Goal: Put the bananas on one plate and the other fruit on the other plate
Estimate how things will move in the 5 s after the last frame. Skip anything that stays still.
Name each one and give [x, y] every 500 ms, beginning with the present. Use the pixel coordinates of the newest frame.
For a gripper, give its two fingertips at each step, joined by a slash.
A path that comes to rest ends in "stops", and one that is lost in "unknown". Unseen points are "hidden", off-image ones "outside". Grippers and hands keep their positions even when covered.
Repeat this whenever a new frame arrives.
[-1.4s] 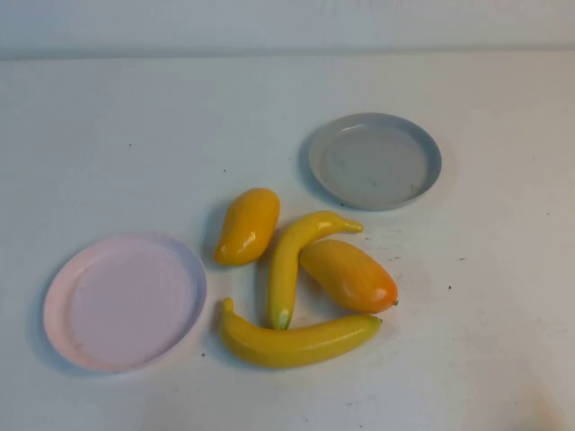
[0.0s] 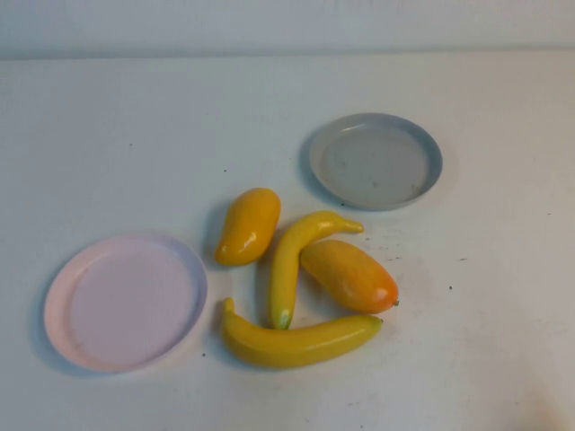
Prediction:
yellow mango: [248, 227] [248, 227] [248, 227] [248, 227] [248, 227] [248, 227] [250, 228] [245, 225] [246, 182] [163, 209] [110, 282]
robot's left gripper: outside outside outside [80, 250]/[80, 250] [236, 207]/[236, 207] [239, 188]/[281, 208] [235, 214]/[282, 235] [235, 221]/[272, 238] [234, 173]/[274, 189] [126, 214]/[175, 233] [71, 288]/[119, 301]

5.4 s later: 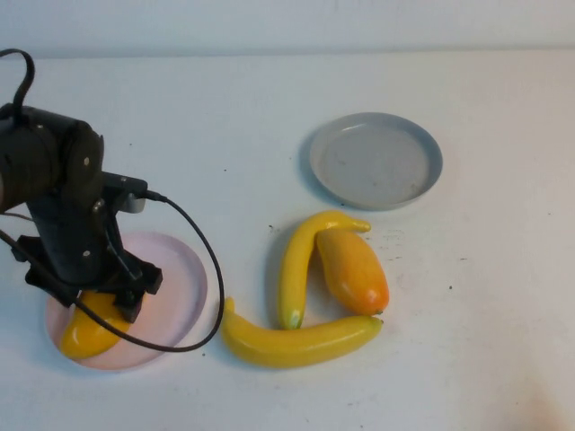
orange-tipped mango: [353, 271] [353, 271] [353, 271] [353, 271] [353, 271] [355, 268] [361, 258] [359, 256] [274, 259] [168, 263] [168, 289]
robot's left gripper: [77, 300]/[129, 313] [125, 276]/[177, 284] [284, 239]/[333, 252] [321, 258]/[371, 264] [333, 277]/[382, 280] [331, 286]/[386, 290] [339, 285]/[384, 288] [338, 283]/[380, 292] [208, 268]/[252, 282] [138, 289]/[181, 297] [135, 316]/[187, 326]

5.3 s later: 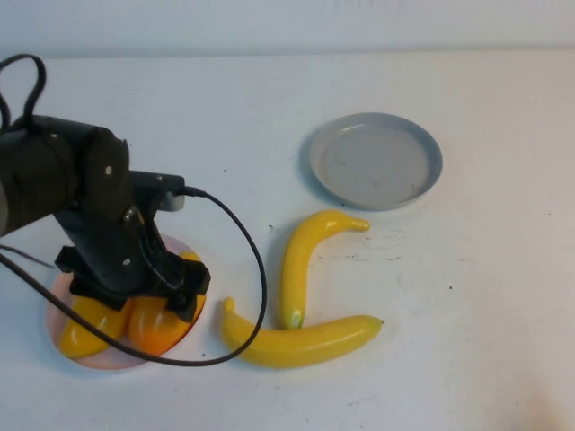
robot's left gripper: [129, 303]/[188, 314] [75, 252]/[77, 253] [33, 320]/[33, 320] [50, 308]/[51, 308] outside outside stops
robot's right gripper: outside outside outside outside outside outside outside outside outside outside [504, 281]/[504, 281]

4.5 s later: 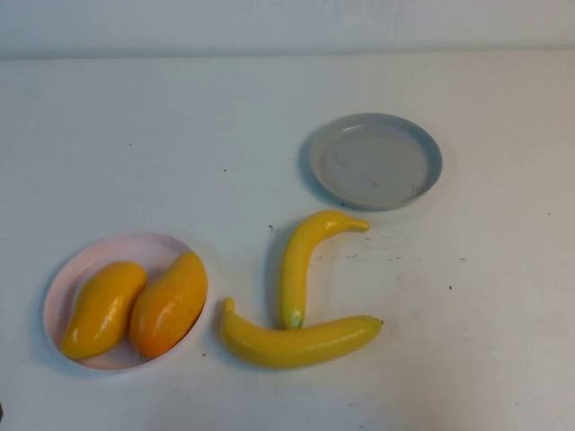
thick banana: [296, 342] [296, 342] [296, 342] [296, 342] [296, 345] [296, 346] [307, 215] [374, 112] [387, 120] [388, 143] [389, 154]
robot's right gripper: outside [504, 281]/[504, 281] [355, 319]/[358, 306] [331, 370]/[330, 330] [331, 366]/[329, 328] [331, 372]/[329, 345] [316, 268]/[330, 243] [372, 117]/[397, 110] [374, 151]/[396, 145] [375, 168]/[397, 163] [376, 180]/[405, 173]

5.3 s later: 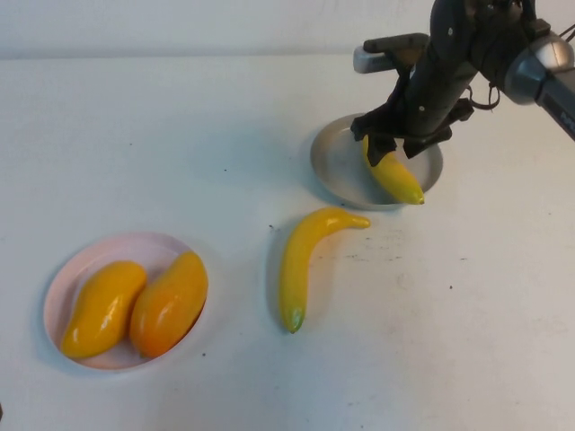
slender banana: [305, 255] [305, 255] [305, 255] [305, 258] [304, 261] [283, 215] [354, 132] [350, 150] [348, 154] stops
robot's right gripper: [373, 159]/[403, 154] [327, 148]/[361, 146] [274, 282]/[311, 277] [269, 287]/[308, 283] [279, 294]/[309, 291] [273, 258]/[298, 249] [344, 164]/[366, 158] [338, 177]/[363, 172] [320, 142]/[345, 136] [327, 123]/[328, 122] [545, 303]/[545, 302]

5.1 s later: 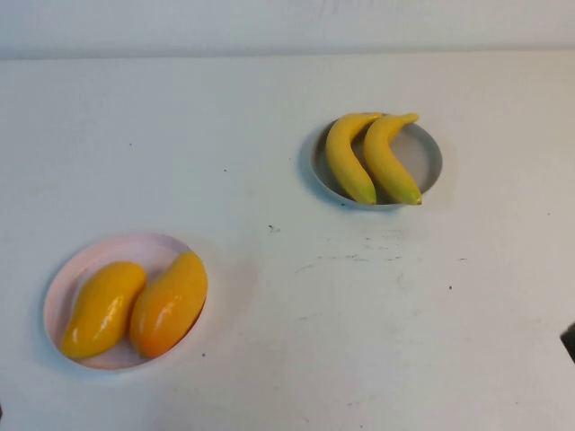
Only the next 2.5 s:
robot's right gripper: [573, 335]/[573, 335] outside outside outside outside outside

